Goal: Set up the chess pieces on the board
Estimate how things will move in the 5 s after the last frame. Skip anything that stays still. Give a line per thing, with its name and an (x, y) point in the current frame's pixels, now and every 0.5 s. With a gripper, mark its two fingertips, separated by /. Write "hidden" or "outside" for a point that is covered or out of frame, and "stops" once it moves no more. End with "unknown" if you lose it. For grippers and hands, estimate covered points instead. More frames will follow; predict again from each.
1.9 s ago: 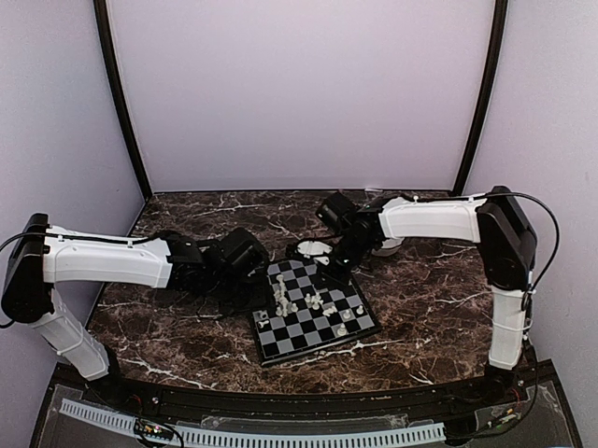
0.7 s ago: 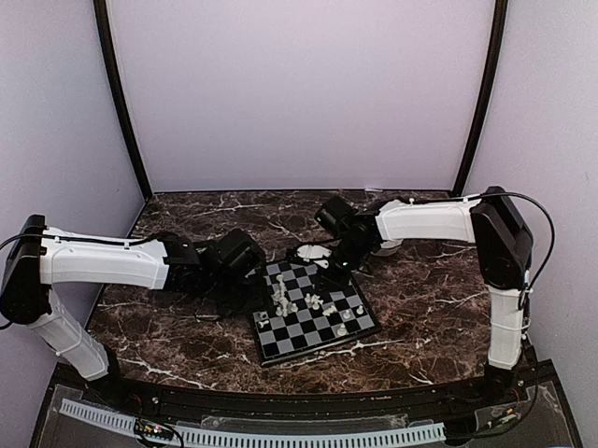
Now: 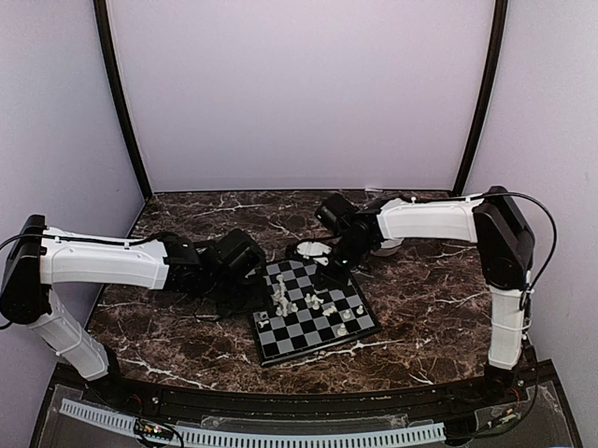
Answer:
white pawn: (317, 295) (334, 310) (335, 312) stops
white bishop: (329, 311) (329, 311) (329, 311) (329, 311) (329, 311) (328, 311) (325, 310) (323, 310) (322, 310) (320, 310) (317, 304)
robot's right gripper: (317, 288)/(318, 285) (337, 307)/(337, 304) (335, 317)/(336, 314) (335, 319)/(335, 313) (328, 306)/(329, 298) (339, 308)/(338, 299) (335, 307)/(334, 297) (330, 307)/(328, 297) (329, 311)/(327, 301) (328, 315)/(324, 303) (326, 310)/(325, 304)

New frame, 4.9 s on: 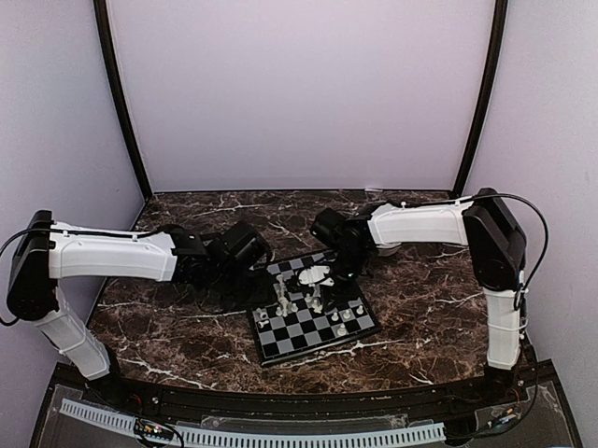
white bishop: (318, 308) (314, 278) (310, 255) (309, 256) hidden hidden hidden hidden hidden hidden hidden
robot's left gripper: (256, 302)/(276, 298) (269, 276)/(288, 269) (299, 253)/(314, 246) (297, 263)/(309, 254) (307, 257)/(311, 253) (300, 253)/(302, 252) (303, 318)/(306, 319) (288, 344)/(291, 346) (280, 353)/(283, 354) (278, 344)/(281, 345) (281, 343)/(284, 344)
robot's right gripper: (326, 310)/(325, 304) (321, 282)/(321, 276) (312, 257)/(313, 251) (313, 259)/(314, 253) (313, 259)/(314, 253) (341, 257)/(343, 243) (389, 279)/(396, 268) (391, 284)/(398, 274) (389, 284)/(396, 275) stops

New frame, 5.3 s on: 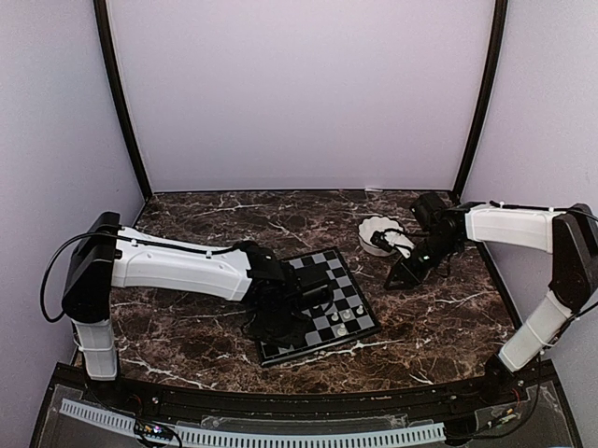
white pawn: hidden hidden (315, 303) (315, 303) (315, 303) (315, 303) (315, 303) (315, 303) (314, 304) (315, 309) (318, 315)
robot's left gripper: (283, 343)/(286, 344) (277, 342)/(291, 345) (263, 296)/(282, 297) (253, 277)/(266, 278) (265, 288)/(277, 289) (238, 265)/(252, 264) (232, 270)/(247, 268) (229, 275)/(243, 273) (229, 276)/(243, 274) (226, 281)/(240, 278) (225, 286)/(239, 282)
robot's right gripper: (387, 287)/(393, 278) (386, 287)/(393, 278) (386, 273)/(392, 264) (379, 240)/(383, 228) (346, 269)/(347, 260) (319, 297)/(317, 287) (317, 304)/(315, 293) (318, 308)/(316, 297) (317, 308)/(316, 304) (316, 312)/(316, 309) (323, 317)/(322, 314)

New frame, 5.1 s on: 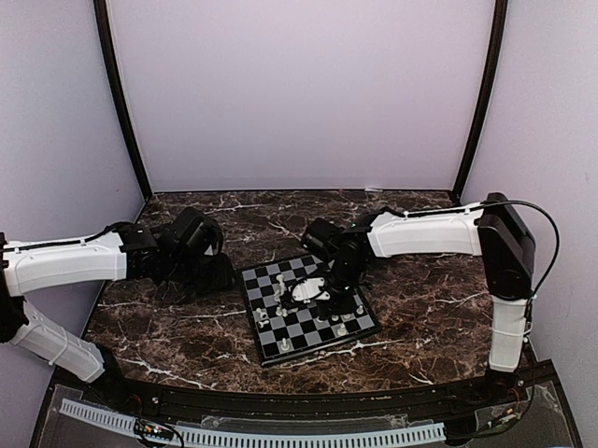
white pawn: (308, 300) hidden hidden hidden (308, 300) (308, 300) (307, 304) (305, 317) (306, 321) stops
robot's right gripper: (323, 318)/(322, 315) (322, 321)/(321, 317) (325, 321)/(322, 311) (315, 302)/(313, 291) (312, 301)/(312, 289) (311, 299)/(311, 294) (309, 305)/(309, 302) (308, 317)/(307, 314) (308, 321)/(307, 318) (311, 325)/(309, 320) (312, 328)/(308, 319)

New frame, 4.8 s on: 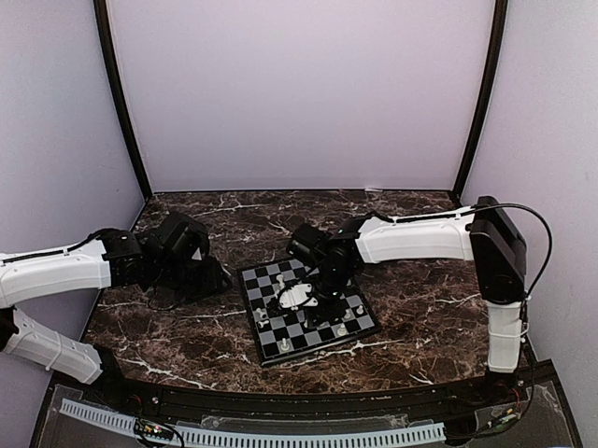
white pawn: (293, 307) (293, 307) (293, 307) (293, 307) (293, 307) (293, 307) (293, 313) (293, 319) (294, 323) (294, 326) (294, 329)
robot's left gripper: (217, 290)/(231, 285) (223, 290)/(237, 286) (282, 282)/(293, 285) (287, 299)/(298, 304) (289, 300)/(300, 304) (294, 305)/(298, 307) (292, 303)/(295, 304) (293, 316)/(295, 317) (294, 322)/(296, 324) stops
robot's right gripper: (312, 328)/(309, 319) (316, 322)/(313, 312) (394, 250)/(396, 242) (404, 254)/(409, 246) (403, 255)/(408, 248) (403, 257)/(407, 249) (402, 259)/(406, 251) stops

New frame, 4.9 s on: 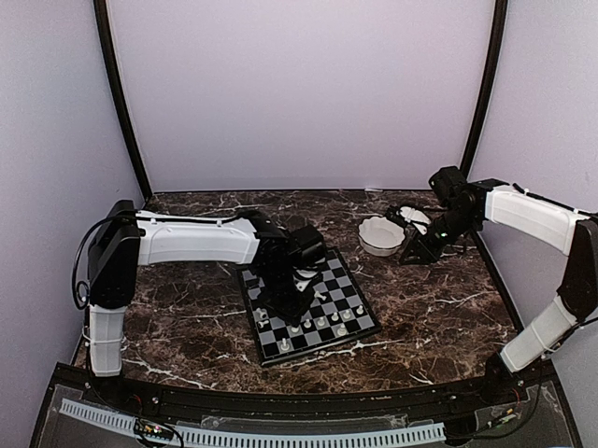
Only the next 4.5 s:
white pawn: hidden hidden (278, 311) (278, 311) (278, 311) (278, 311) (278, 319) (281, 326) (281, 330) (281, 333)
robot's left gripper: (294, 325)/(297, 326) (291, 324)/(300, 328) (283, 297)/(296, 302) (273, 301)/(283, 304) (275, 307)/(283, 309) (276, 309)/(279, 310) (277, 314)/(280, 315) (282, 323)/(284, 324) (281, 328)/(284, 329) (280, 329)/(285, 332)

